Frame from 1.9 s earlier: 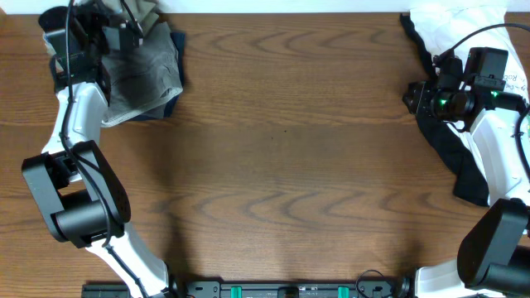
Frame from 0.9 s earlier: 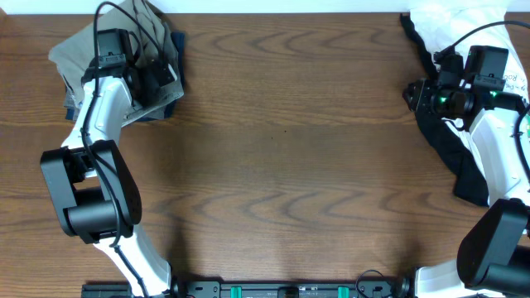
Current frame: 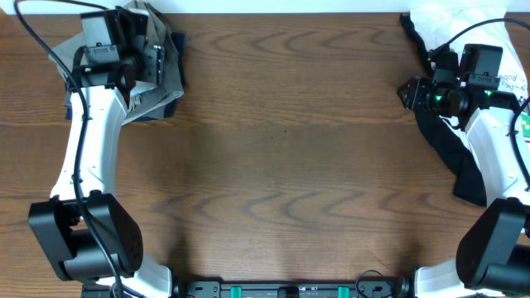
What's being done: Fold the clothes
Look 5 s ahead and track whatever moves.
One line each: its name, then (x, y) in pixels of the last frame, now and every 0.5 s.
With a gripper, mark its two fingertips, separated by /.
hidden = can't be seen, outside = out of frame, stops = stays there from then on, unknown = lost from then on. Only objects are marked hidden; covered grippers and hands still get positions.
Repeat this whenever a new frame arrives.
robot's left gripper: (128, 51)/(158, 56) (126, 28)/(153, 29) (140, 63)/(172, 55) (134, 69)/(170, 59) (116, 55)/(159, 43) (125, 75)/(167, 63) (125, 75)/(167, 63) (89, 83)/(142, 70) (95, 135)/(147, 125) (120, 159)/(165, 152) (130, 167)/(172, 160)
robot's right gripper: (399, 90)/(414, 93) (397, 93)/(413, 96) (397, 93)/(414, 96) (392, 85)/(419, 88) (395, 65)/(436, 60) (386, 65)/(428, 55) stops

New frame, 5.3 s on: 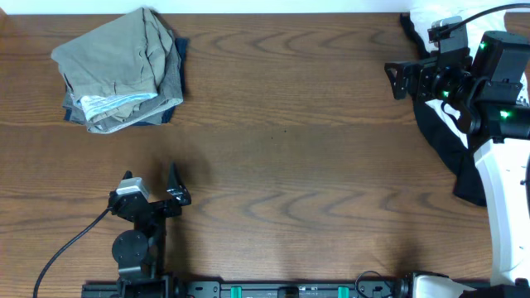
robot's right gripper: (386, 66)/(428, 55) (386, 66)/(428, 55) (386, 65)/(429, 55) (401, 74)/(452, 63) (383, 142)/(433, 127) (378, 167)/(424, 160) (381, 168)/(426, 163) stops

